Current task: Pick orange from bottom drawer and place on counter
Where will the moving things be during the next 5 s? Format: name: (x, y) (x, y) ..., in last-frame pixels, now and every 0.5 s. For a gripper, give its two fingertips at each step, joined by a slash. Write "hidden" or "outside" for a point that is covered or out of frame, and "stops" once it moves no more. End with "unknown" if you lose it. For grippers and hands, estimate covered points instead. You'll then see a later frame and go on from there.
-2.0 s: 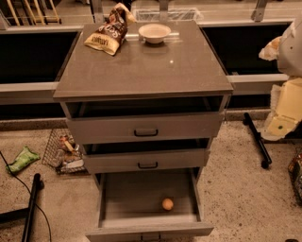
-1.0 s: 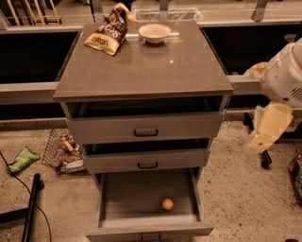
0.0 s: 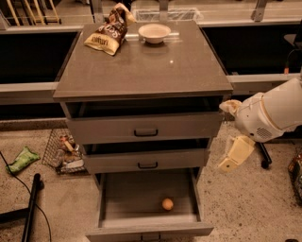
robot gripper: (220, 106)/(219, 168) (216, 118)/(215, 177) (211, 138)/(213, 194) (211, 154)/(211, 206) (210, 161)/(209, 211) (205, 166)/(203, 213) (198, 168)/(196, 213) (195, 172)/(194, 214) (193, 177)/(190, 216) (191, 177)/(186, 214) (184, 176)/(177, 211)

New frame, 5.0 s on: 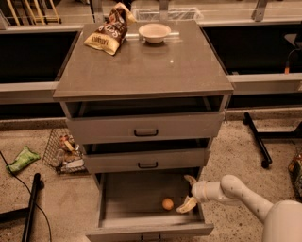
orange: (168, 204) (168, 204) (168, 204) (168, 204) (168, 204) (168, 204) (169, 202) (170, 200) (169, 201) (171, 197) (172, 188)
robot gripper: (184, 176)/(177, 211) (178, 179)/(169, 211) (174, 183)/(165, 215) (172, 185)/(163, 216) (170, 189)/(162, 214) (167, 195)/(163, 211) (167, 195)/(164, 208) (167, 192)/(165, 206) (166, 193)/(164, 207) (167, 190)/(165, 204) (168, 179)/(167, 195)

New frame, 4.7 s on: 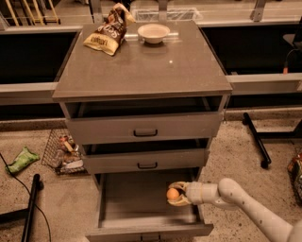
orange: (173, 194) (172, 184) (170, 182) (168, 184) (166, 178) (165, 169) (165, 159) (156, 136) (148, 116) (142, 104) (131, 88)
robot gripper: (169, 186)/(168, 201) (168, 176)/(166, 192) (166, 173)/(165, 190) (163, 174)/(162, 192) (160, 168)/(160, 187) (158, 158)/(159, 179) (157, 148)/(158, 170) (148, 125)/(149, 148) (138, 105)/(142, 130) (130, 94)/(136, 118) (120, 77)/(125, 101)

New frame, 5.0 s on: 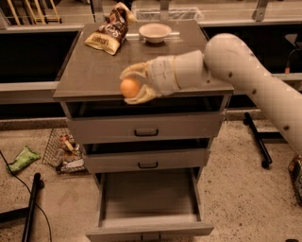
orange: (131, 88) (125, 70) (117, 61) (105, 56) (89, 49) (88, 52) (86, 56) (85, 62) (89, 69) (96, 73) (102, 72)
robot gripper: (120, 77)/(125, 101) (115, 58)/(119, 83) (108, 49)/(111, 74) (97, 45)/(98, 68) (83, 38)/(81, 59) (82, 42)/(79, 61) (82, 46)/(77, 64) (83, 52)/(76, 68) (88, 60)/(81, 74) (94, 65)/(87, 77) (100, 64)/(93, 76)

